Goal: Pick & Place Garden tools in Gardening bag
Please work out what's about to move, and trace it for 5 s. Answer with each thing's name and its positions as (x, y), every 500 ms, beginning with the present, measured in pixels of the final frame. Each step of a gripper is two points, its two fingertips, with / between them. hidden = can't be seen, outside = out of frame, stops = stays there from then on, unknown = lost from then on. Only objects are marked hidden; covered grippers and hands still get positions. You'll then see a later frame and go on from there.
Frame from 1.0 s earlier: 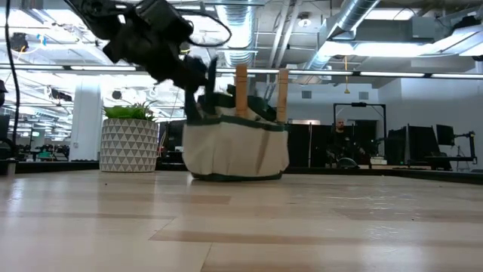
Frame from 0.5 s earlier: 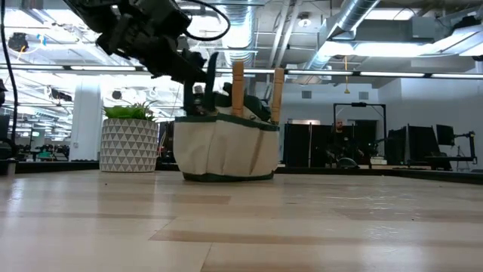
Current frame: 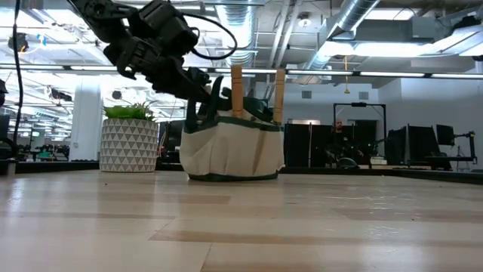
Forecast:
robot's left gripper: (205, 101)/(203, 101) (210, 92)/(207, 91) (215, 90)/(208, 90) (215, 73)/(210, 74) (195, 24)/(194, 21) outside (142, 24)/(142, 24) (125, 35)/(125, 35) (140, 46)/(140, 46) (132, 41)/(132, 41) (119, 31)/(119, 31)
robot's right gripper: outside outside outside outside outside outside (320, 2)/(319, 4) outside (393, 29)/(393, 29) (361, 45)/(361, 45) (368, 31)/(368, 31)

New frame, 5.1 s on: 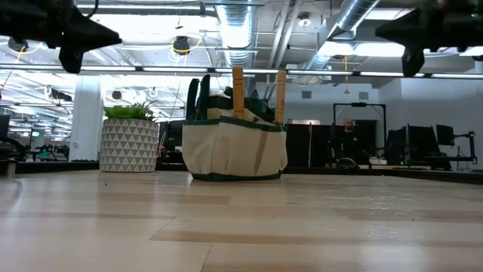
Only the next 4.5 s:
robot's left gripper: (119, 36)/(119, 36) (115, 57)/(115, 57) (118, 74)/(118, 74) (99, 26)/(99, 26) (109, 35)/(109, 35) (110, 35)/(109, 34) (114, 34)/(114, 34) (125, 45)/(125, 44) stops
robot's right gripper: (373, 30)/(373, 30) (369, 72)/(369, 72) stops

